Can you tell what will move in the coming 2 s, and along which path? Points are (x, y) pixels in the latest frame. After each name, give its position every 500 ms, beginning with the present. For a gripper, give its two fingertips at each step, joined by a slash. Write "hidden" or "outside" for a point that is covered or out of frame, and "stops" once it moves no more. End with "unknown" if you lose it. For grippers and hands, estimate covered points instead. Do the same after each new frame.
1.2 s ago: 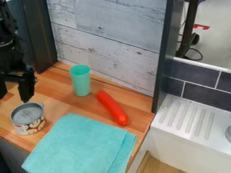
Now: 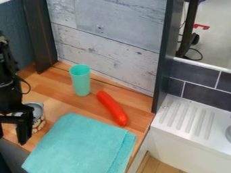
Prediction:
mushroom can with gray lid: (28, 118) (29, 112) (32, 101) (39, 86) (43, 81)
black robot gripper: (0, 140)/(22, 145) (5, 129)/(28, 132) (11, 113)/(34, 114) (19, 96)/(40, 98) (20, 84)/(41, 87)

